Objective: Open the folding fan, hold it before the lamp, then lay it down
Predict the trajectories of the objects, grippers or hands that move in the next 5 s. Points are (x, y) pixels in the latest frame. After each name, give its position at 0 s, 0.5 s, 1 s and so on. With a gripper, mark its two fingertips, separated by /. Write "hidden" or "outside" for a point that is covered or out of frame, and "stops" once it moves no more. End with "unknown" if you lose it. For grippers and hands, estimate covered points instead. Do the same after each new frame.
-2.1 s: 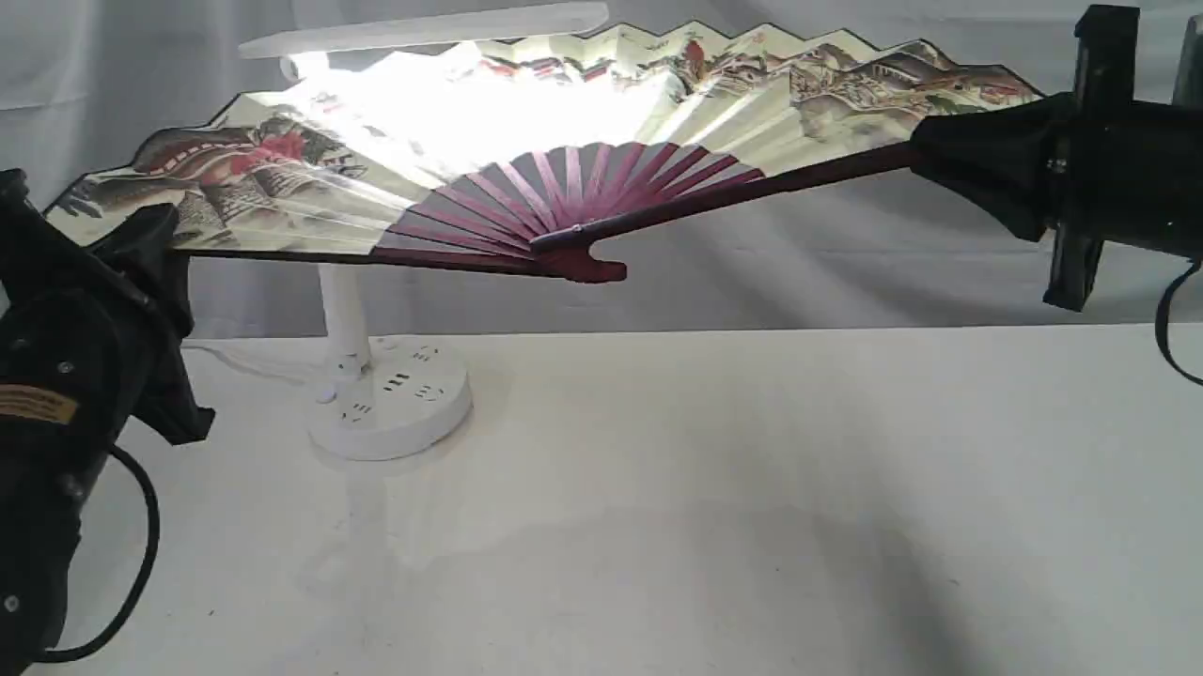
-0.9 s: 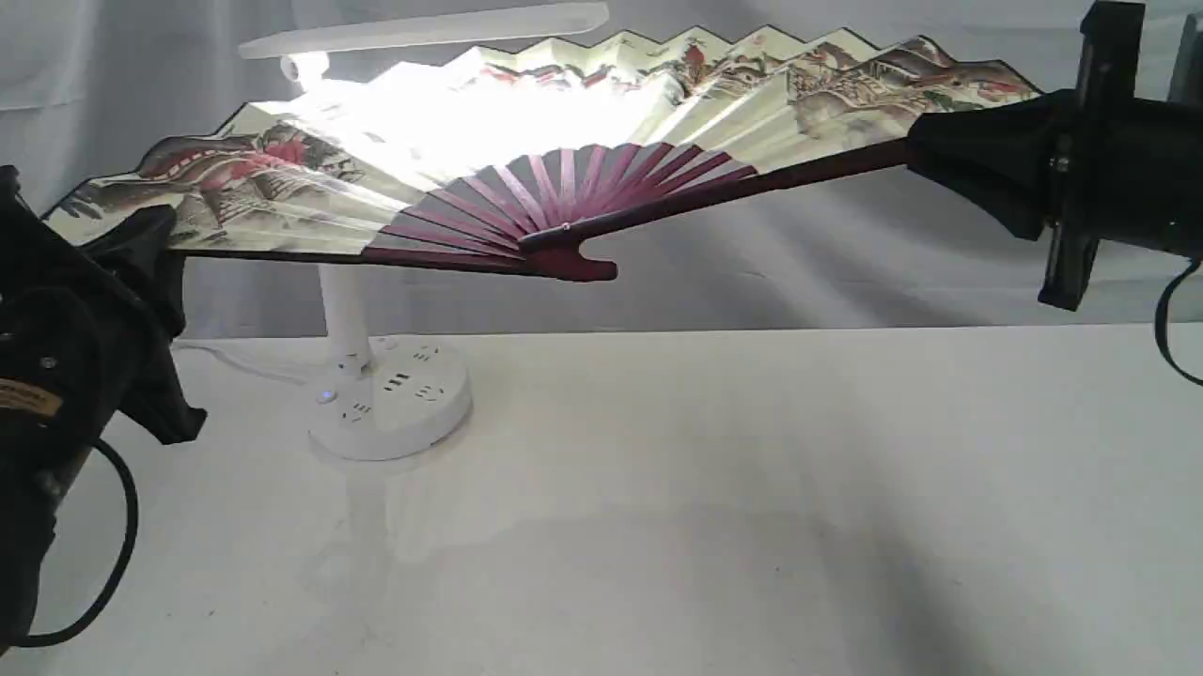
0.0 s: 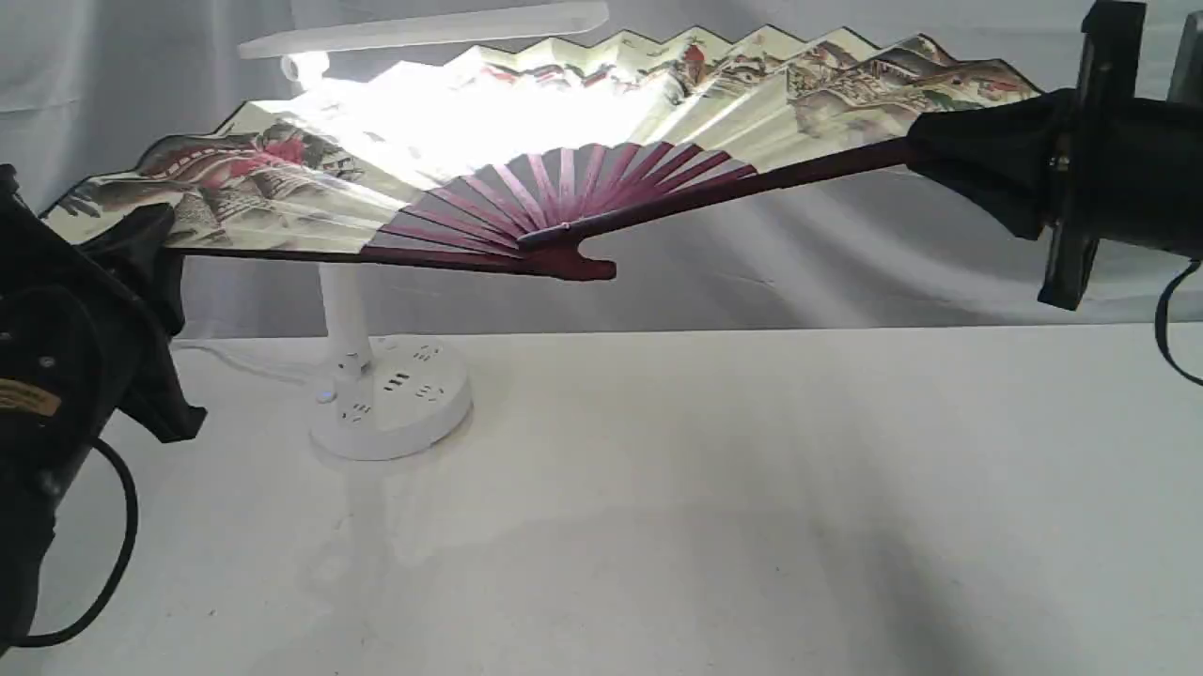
painted folding fan: (554, 146) (551, 139) (551, 139) (553, 152) (567, 213) (613, 297) (689, 355) (755, 393) (802, 421) (831, 428) (843, 445)
robot's left gripper: (162, 220)/(159, 215) (156, 211)/(152, 206) (156, 211)/(152, 206) (157, 213)/(154, 208) (199, 272)/(196, 268) (260, 316)/(259, 311) (359, 380)/(358, 376) (433, 405)/(433, 401) (500, 406)/(499, 402) (535, 423)/(535, 420) (536, 426)/(532, 397)
robot's right gripper: (915, 136)/(915, 153) (914, 135)/(913, 152) (913, 135)/(913, 151) (913, 135)/(913, 151) (905, 191)/(905, 206) (953, 297)/(954, 313) (1014, 350)/(1017, 365) (1068, 402)/(1071, 416) (1108, 456)/(1111, 473) (1128, 495)/(1131, 512) (1128, 509)/(1138, 542)

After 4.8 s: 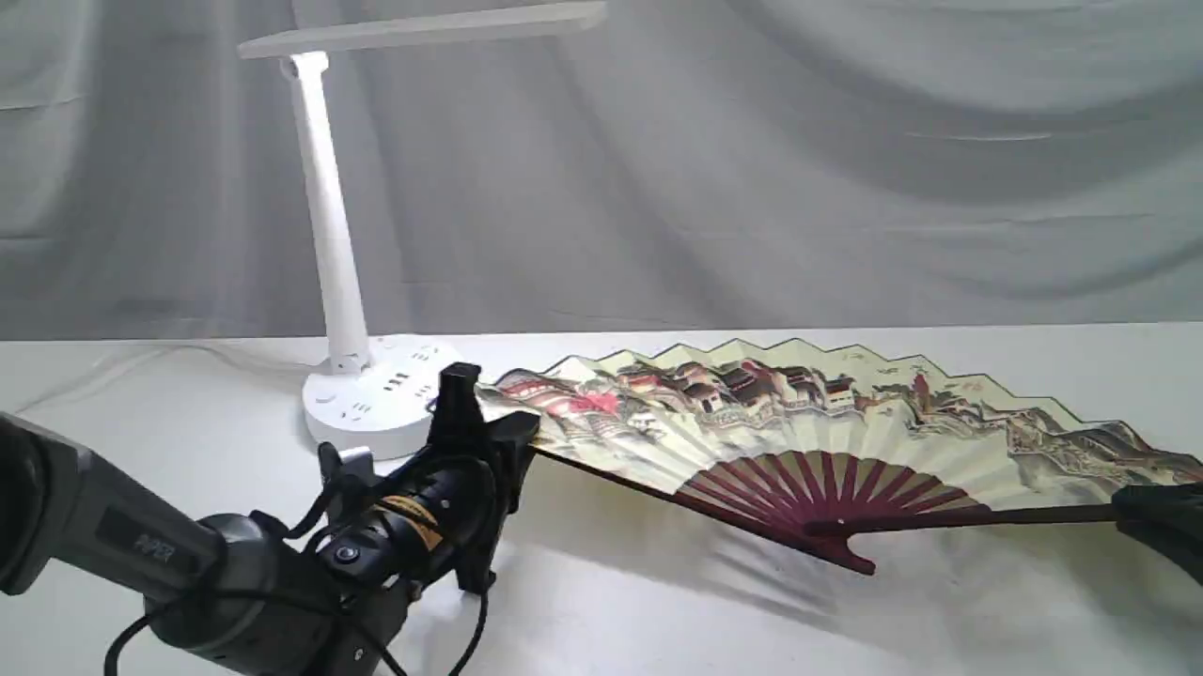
painted folding fan: (836, 438) (851, 453) (853, 439) (864, 430) (863, 432) (851, 439) stops
robot's left gripper: (536, 429)/(536, 422) (537, 426)/(527, 375) (517, 401)/(508, 337) (511, 421)/(512, 358) (494, 393)/(499, 333) (502, 399)/(509, 339) (478, 380)/(496, 323) (296, 333)/(312, 323) (169, 411)/(169, 411) (87, 529)/(88, 529) (85, 526)/(85, 526)
robot's right gripper: (1125, 506)/(1129, 523) (1127, 507)/(1155, 575) (1124, 441)/(1148, 511) (1144, 451)/(1178, 519) (1116, 422)/(1152, 484) (1123, 470)/(1168, 534) (1131, 445)/(1183, 513) (1172, 445)/outside (1082, 494)/(1149, 529) (1042, 585)/(1114, 588) (1103, 591)/(1129, 590)

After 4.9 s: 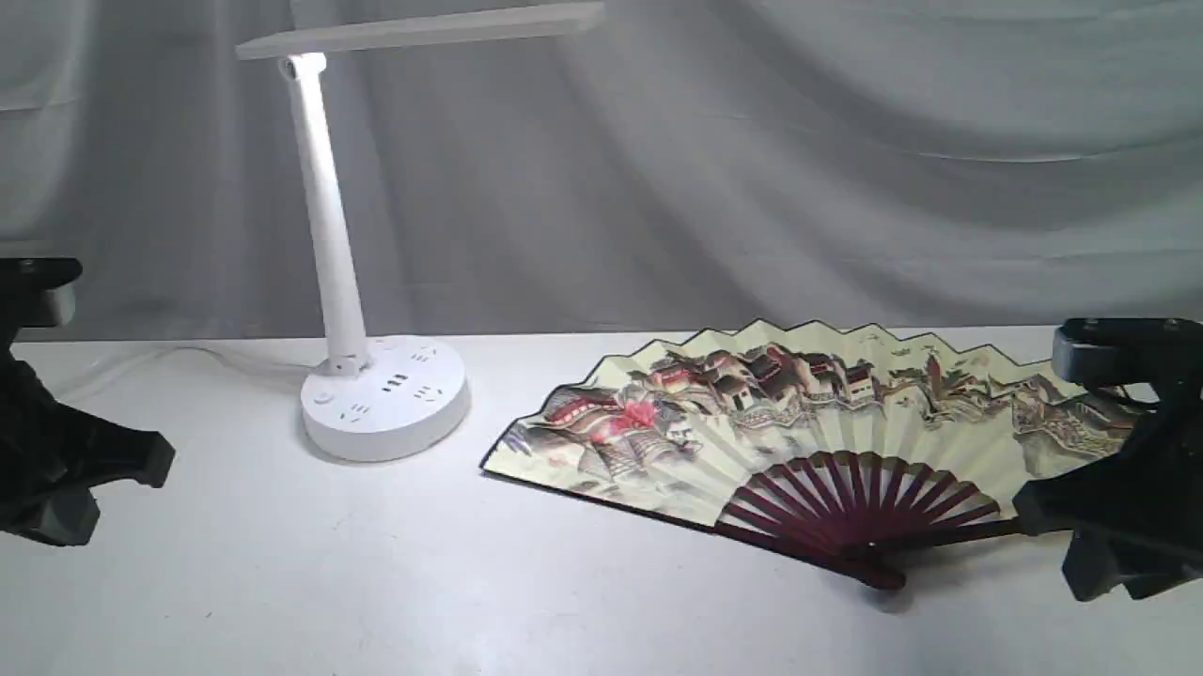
robot's left gripper: (89, 527)/(89, 527) (82, 530)/(82, 530) (85, 531)/(85, 531) (72, 530)/(72, 530) outside outside outside outside outside outside outside
robot's right gripper: (1078, 589)/(1131, 589) (1135, 593)/(1135, 593) (1170, 599)/(1170, 599) (1177, 589)/(1177, 589) outside outside outside outside outside outside outside

